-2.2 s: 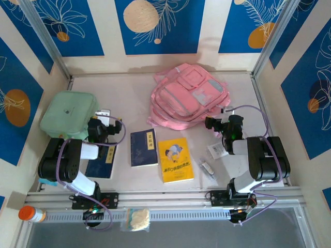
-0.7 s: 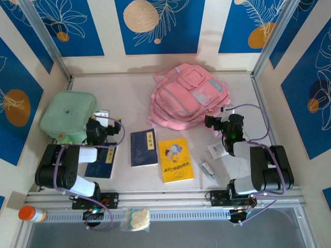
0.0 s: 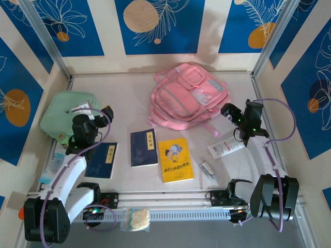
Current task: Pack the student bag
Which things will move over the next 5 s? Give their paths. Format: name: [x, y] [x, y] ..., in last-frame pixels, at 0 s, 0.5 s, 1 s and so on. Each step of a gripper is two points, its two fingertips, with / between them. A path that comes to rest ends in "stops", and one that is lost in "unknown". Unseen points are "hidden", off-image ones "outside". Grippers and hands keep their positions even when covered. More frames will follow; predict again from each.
pink backpack: [189, 97] [189, 97] [189, 97] [187, 97] [178, 97] [169, 97] [157, 100] [152, 102] [151, 101] [151, 101] [157, 97]
robot's left gripper: [89, 113]/[106, 107] [114, 118]/[128, 111] [140, 117]/[154, 112] [148, 110]/[158, 107] [153, 109]/[154, 108] [137, 103]/[138, 103] [114, 115]/[116, 114] [126, 111]/[135, 107] [151, 131]/[159, 129] [149, 131]/[157, 129] [138, 113]/[146, 112]
robot's right gripper: [226, 108]/[241, 118] [206, 117]/[219, 128] [198, 120]/[209, 133] [196, 116]/[208, 129] [194, 116]/[205, 128] [178, 109]/[190, 119] [165, 115]/[179, 124] [178, 110]/[187, 118] [178, 112]/[182, 116] [180, 113]/[180, 113] [177, 115]/[177, 115]

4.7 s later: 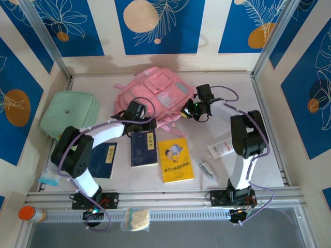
robot's left gripper: [146, 126]/[154, 124] [136, 111]/[145, 109] [154, 129]/[163, 131] [160, 122]/[167, 124] [162, 119]/[166, 120] [164, 120]/[165, 120] [155, 120]/[156, 120] [155, 122]/[156, 122] [158, 124]/[158, 124] stops
robot's right gripper: [181, 113]/[181, 113] [176, 116]/[176, 116] [177, 114]/[177, 114] [177, 115]/[177, 115] [177, 115]/[177, 115] [177, 114]/[177, 115] [179, 111]/[179, 111] [183, 107]/[183, 107] [185, 105]/[190, 116] [169, 113]/[174, 125] [173, 116]/[173, 118]

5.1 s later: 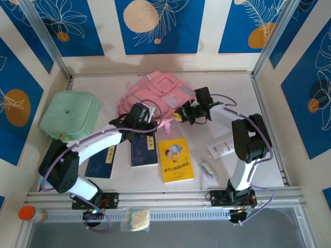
pink backpack: [156, 100] [162, 100] [164, 100] [160, 101] [155, 102] [151, 102] [146, 102] [146, 102] [145, 101] stops
robot's left gripper: [155, 126]/[155, 126] [146, 125]/[146, 125] [150, 127]/[150, 127] [151, 127]/[151, 127] [149, 127]/[149, 127] [133, 133]/[133, 133] [139, 131]/[139, 131] [141, 130]/[141, 130] [141, 127]/[141, 127] [121, 123]/[122, 123] [124, 121]/[124, 121]
robot's right gripper: [175, 115]/[176, 117] [185, 102]/[186, 103] [186, 105]/[193, 115] [162, 119]/[170, 130] [161, 122]/[161, 122] [166, 118]/[166, 119] [170, 108]/[177, 114] [156, 120]/[167, 130] [166, 121]/[166, 121] [179, 105]/[179, 105] [155, 116]/[166, 120]

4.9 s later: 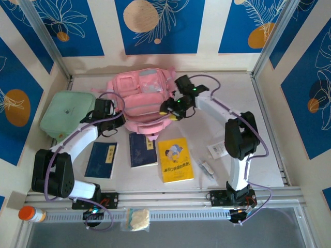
robot's left gripper: [123, 120]/[123, 120] [124, 121]/[124, 121] [124, 122]/[124, 121] [123, 122]/[124, 122] [122, 121]/[122, 121] [117, 114]/[117, 114] [114, 109]/[114, 109] [115, 106]/[115, 106] [112, 110]/[119, 106] [137, 135]/[145, 133] [140, 151]/[148, 148]
robot's right gripper: [162, 113]/[170, 117] [140, 120]/[149, 116] [134, 122]/[139, 117] [134, 125]/[134, 124] [139, 123]/[139, 123] [143, 118]/[143, 118] [145, 118]/[145, 117] [142, 117]/[143, 115] [149, 114]/[156, 108] [174, 130]/[184, 132] [174, 147]/[186, 150]

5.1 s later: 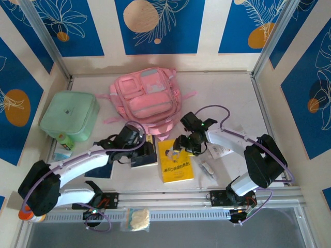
yellow book: [176, 160] [176, 160] [177, 160] [177, 160] [177, 160] [177, 161] [177, 161] [177, 160] [178, 157] [180, 143] [176, 121]
robot's left gripper: [145, 152]/[152, 150] [159, 161]/[164, 159] [161, 160]/[166, 159] [161, 160]/[166, 159] [161, 160]/[167, 159] [161, 160]/[167, 159] [161, 160]/[167, 159] [161, 160]/[167, 159] [161, 160]/[168, 159] [154, 145]/[163, 143] [148, 127]/[157, 122]
robot's right gripper: [177, 150]/[189, 153] [182, 156]/[194, 160] [180, 157]/[192, 160] [180, 162]/[194, 164] [182, 161]/[197, 163] [178, 162]/[193, 164] [179, 159]/[191, 161] [183, 159]/[188, 160] [184, 157]/[185, 157] [188, 144]/[188, 144] [185, 121]/[186, 121]

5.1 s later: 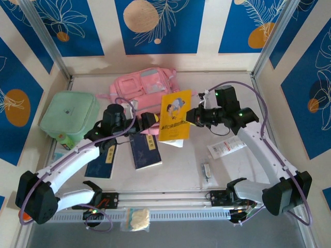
yellow book: [175, 117] [171, 110] [171, 107] [170, 108] [173, 103] [176, 99] [176, 99] [181, 101] [194, 104] [203, 105] [205, 107]
robot's left gripper: [149, 123]/[157, 118] [156, 119]/[161, 115] [159, 116]/[161, 114] [160, 116]/[162, 114] [164, 110]/[164, 109] [168, 102]/[169, 101] [166, 107]/[167, 106] [161, 110]/[165, 109] [153, 108]/[161, 113] [158, 108]/[164, 115] [158, 109]/[162, 114]
robot's right gripper: [184, 118]/[184, 119] [180, 112]/[180, 112] [180, 110]/[180, 110] [180, 111]/[180, 112] [179, 110]/[185, 114] [179, 107]/[184, 116] [182, 108]/[183, 112] [184, 112]/[185, 113] [201, 114]/[202, 115] [208, 114]/[209, 115] [208, 116]/[209, 117]

